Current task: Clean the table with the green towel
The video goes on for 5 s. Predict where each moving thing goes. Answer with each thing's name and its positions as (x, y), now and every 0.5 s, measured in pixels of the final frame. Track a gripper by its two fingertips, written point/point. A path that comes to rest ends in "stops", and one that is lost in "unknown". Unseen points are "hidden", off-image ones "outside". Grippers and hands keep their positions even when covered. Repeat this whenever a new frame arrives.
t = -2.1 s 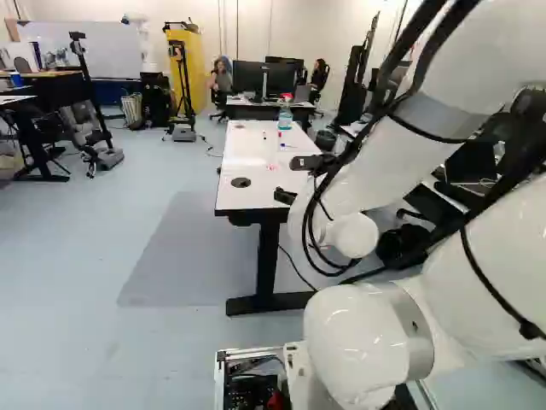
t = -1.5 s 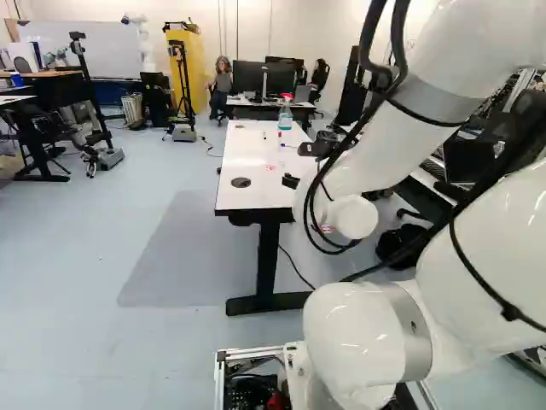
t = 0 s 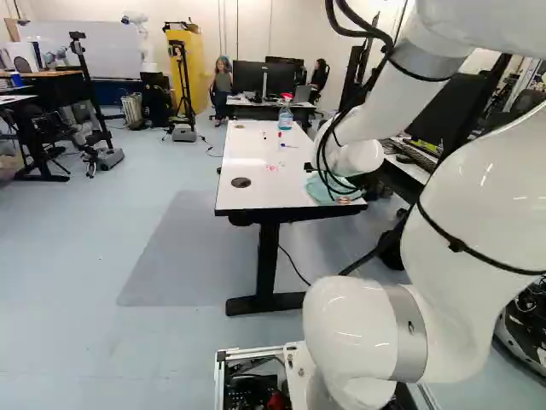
green towel: (333, 188) (333, 188) (333, 188) (333, 188) (333, 188) (333, 188) (332, 187) (332, 186) (332, 182) (328, 176) (319, 171)
robot's right gripper: (310, 170)/(344, 174) (312, 175)/(346, 179) (314, 177)/(348, 181) (315, 173)/(348, 178) (315, 176)/(347, 180) (314, 179)/(345, 184) (325, 183)/(332, 184) (327, 180)/(331, 181) (329, 172)/(333, 173) (326, 166)/(330, 166) (316, 160)/(320, 161)

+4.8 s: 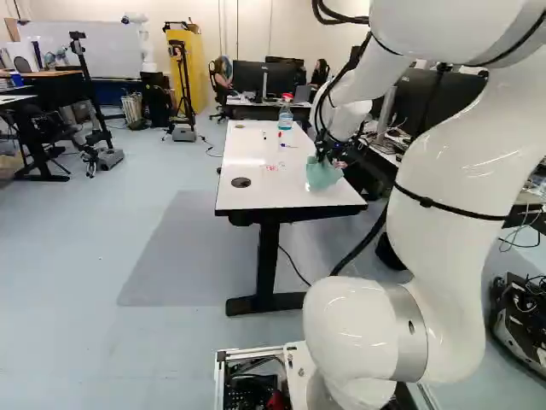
green towel: (323, 173) (313, 168) (305, 163) (299, 162) (292, 161) (288, 161) (289, 163) (289, 165) (287, 166) (279, 166) (269, 166)
robot's right gripper: (320, 162)/(324, 163) (311, 157)/(314, 158) (301, 153)/(304, 153) (291, 150)/(294, 150) (287, 148)/(290, 148) (286, 153)/(289, 154) (285, 160)/(289, 161) (285, 163)/(289, 163) (284, 163)/(287, 163) (274, 162)/(278, 162) (264, 162)/(268, 162)

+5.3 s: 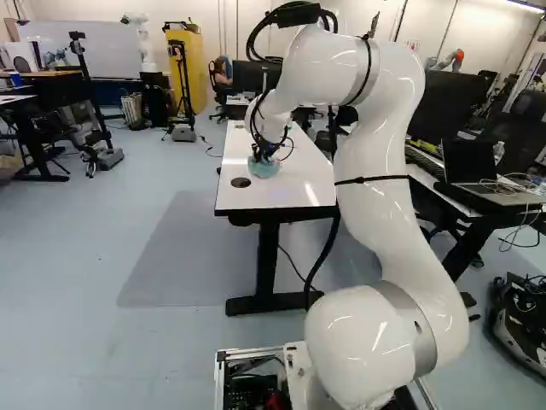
green towel: (264, 167) (266, 169) (269, 172) (273, 174) (282, 172) (287, 169) (281, 166) (271, 164) (262, 165) (258, 168) (265, 171)
robot's right gripper: (258, 163)/(262, 163) (254, 167)/(258, 167) (260, 170)/(263, 170) (271, 170)/(274, 170) (281, 170)/(285, 170) (285, 166)/(289, 166) (277, 163)/(280, 163) (266, 161)/(270, 161) (257, 161)/(260, 161) (252, 165)/(256, 165) (261, 167)/(265, 167)

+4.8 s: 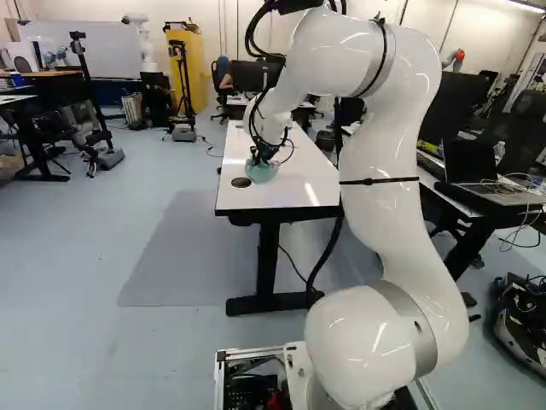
green towel: (261, 171) (270, 171) (281, 171) (290, 170) (292, 172) (289, 175) (286, 178) (284, 180) (290, 174) (295, 170) (297, 166)
robot's right gripper: (257, 167)/(260, 166) (268, 168)/(271, 168) (279, 169)/(282, 169) (289, 168)/(292, 168) (289, 166)/(292, 166) (284, 167)/(288, 167) (280, 172)/(284, 172) (280, 172)/(284, 172) (287, 164)/(291, 164) (293, 160)/(296, 160) (294, 157)/(298, 157)

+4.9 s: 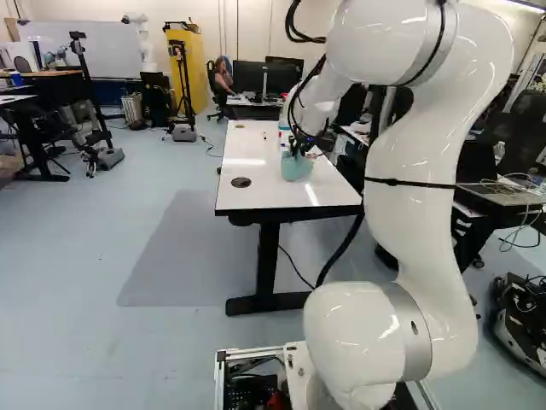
green towel: (296, 166) (299, 168) (299, 168) (301, 169) (308, 170) (311, 173) (304, 174) (294, 173) (286, 169) stops
robot's right gripper: (294, 157)/(297, 157) (296, 161)/(300, 162) (296, 165)/(299, 165) (297, 166)/(301, 166) (308, 168)/(312, 168) (311, 171)/(314, 172) (300, 171)/(304, 171) (289, 169)/(292, 169) (281, 165)/(284, 165) (284, 162)/(287, 162) (284, 160)/(288, 160)

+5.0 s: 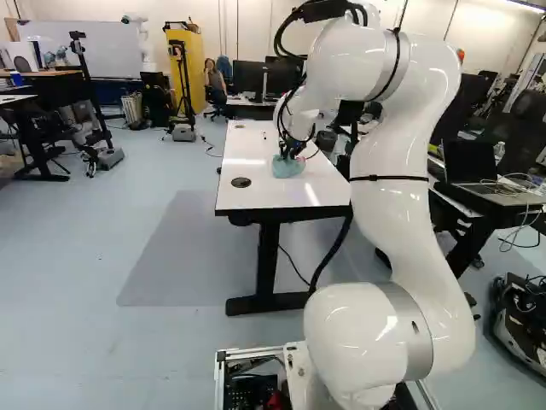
green towel: (288, 167) (288, 167) (290, 171) (291, 175) (294, 176) (300, 174) (308, 176) (316, 178) (326, 183) stops
robot's right gripper: (284, 160)/(288, 160) (286, 158)/(289, 158) (287, 162)/(291, 162) (289, 165)/(293, 165) (290, 167)/(294, 167) (297, 163)/(301, 163) (305, 165)/(309, 165) (313, 167)/(317, 168) (324, 169)/(329, 170) (314, 167)/(342, 170) (311, 163)/(344, 167)

